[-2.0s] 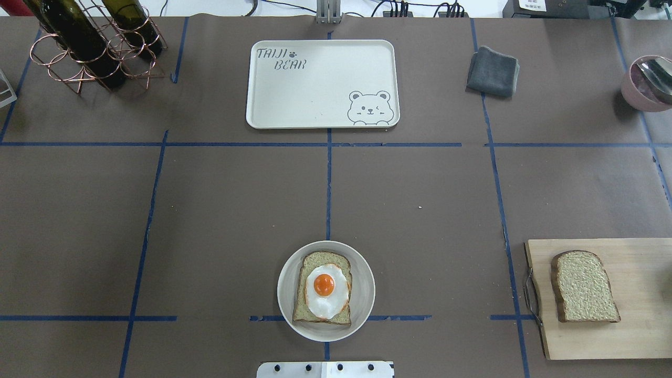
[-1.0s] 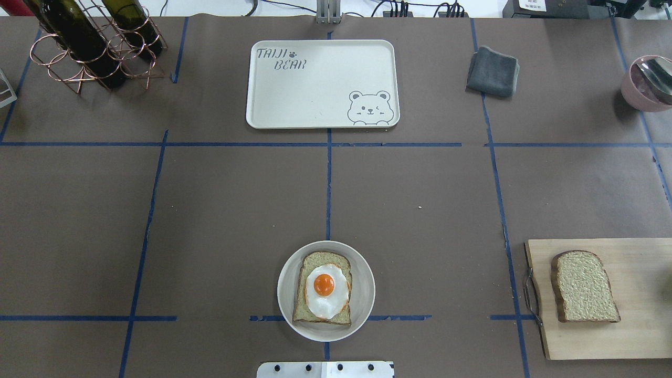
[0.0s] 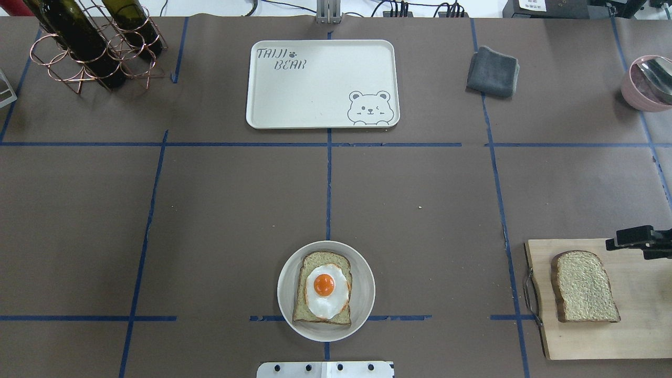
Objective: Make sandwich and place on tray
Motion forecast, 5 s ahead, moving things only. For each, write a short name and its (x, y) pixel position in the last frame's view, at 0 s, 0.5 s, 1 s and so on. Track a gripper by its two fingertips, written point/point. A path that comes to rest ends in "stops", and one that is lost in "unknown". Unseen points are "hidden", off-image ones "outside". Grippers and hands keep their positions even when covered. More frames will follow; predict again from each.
plain bread slice: (584, 288) (584, 288) (585, 288) (578, 287) (543, 281) (450, 270) (341, 278) (328, 294) (329, 296) (330, 289) (329, 287)
robot's right gripper: (608, 245)/(643, 253) (595, 274)/(630, 283) (593, 282)/(612, 287) (598, 284)/(601, 285) (575, 281)/(577, 282) (477, 269)/(478, 270) (358, 277)/(360, 278) (353, 294)/(355, 295) (354, 298)/(356, 299) (355, 289)/(357, 290) (352, 286)/(354, 287)

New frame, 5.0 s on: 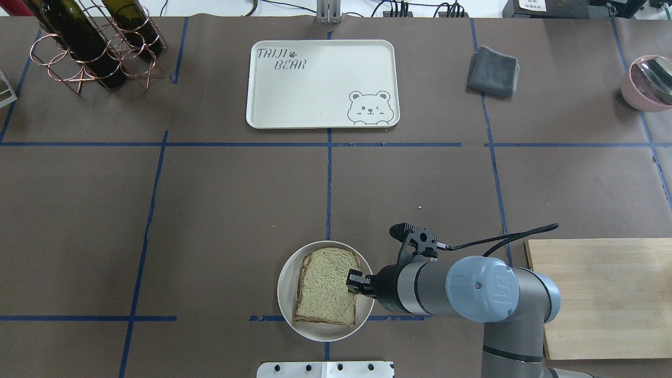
robot's left gripper: outside outside outside outside (75, 177)/(100, 178) (192, 246)/(219, 241) (256, 296)/(275, 292) (268, 301)/(285, 297) (271, 298)/(285, 295) (276, 296)/(289, 294) (282, 294)/(292, 292)
robot's right gripper: (352, 286)/(354, 287) (350, 287)/(354, 288) (342, 277)/(368, 287) (380, 245)/(416, 263) (447, 204)/(482, 226) (472, 199)/(508, 221) (478, 198)/(514, 220) stops

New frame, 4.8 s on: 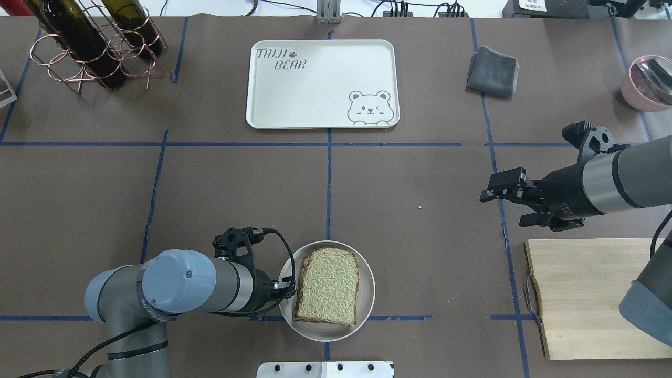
plain bread slice: (329, 287) (329, 286) (330, 286) (333, 283) (344, 268) (354, 253) (354, 203) (348, 137) (330, 91) (327, 80) (327, 77)
round white plate: (326, 291) (327, 290) (328, 290) (331, 287) (340, 274) (350, 262) (349, 214) (343, 149) (325, 104) (322, 91) (322, 88)
bread slice with egg topping: (323, 289) (325, 288) (326, 288) (328, 285) (338, 273) (348, 260) (348, 213) (343, 149) (325, 104) (322, 92) (323, 89)
robot's left gripper: (279, 295)/(290, 292) (282, 294)/(292, 291) (283, 294)/(292, 292) (285, 294)/(290, 293) (294, 292)/(296, 292) (307, 281)/(309, 280) (307, 231)/(309, 230) (305, 167)/(307, 166) (295, 126)/(296, 124) (297, 116)/(298, 115) (301, 114)/(302, 112)
robot's right gripper: (483, 198)/(519, 220) (482, 198)/(518, 220) (481, 198)/(517, 220) (481, 198)/(517, 220) (482, 197)/(518, 220) (495, 197)/(531, 220) (529, 191)/(563, 217) (554, 178)/(587, 205) (560, 174)/(592, 200) stops

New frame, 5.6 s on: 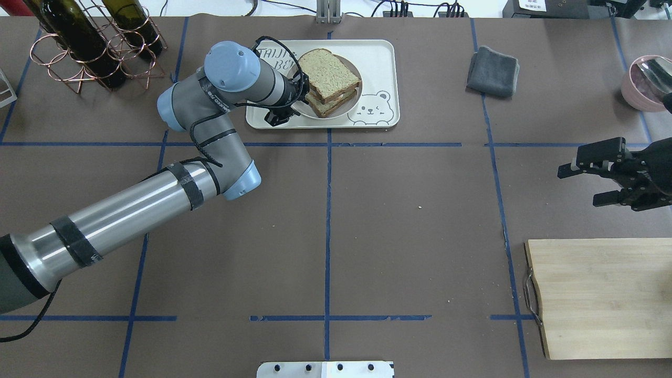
robot's left gripper: (299, 112)/(304, 105) (276, 119)/(284, 109) (196, 154)/(206, 148) (45, 179)/(58, 181) outside outside outside outside outside outside outside
robot's right gripper: (559, 174)/(592, 200) (565, 170)/(597, 197) (592, 166)/(625, 189) (650, 183)/outside outside outside outside outside stops

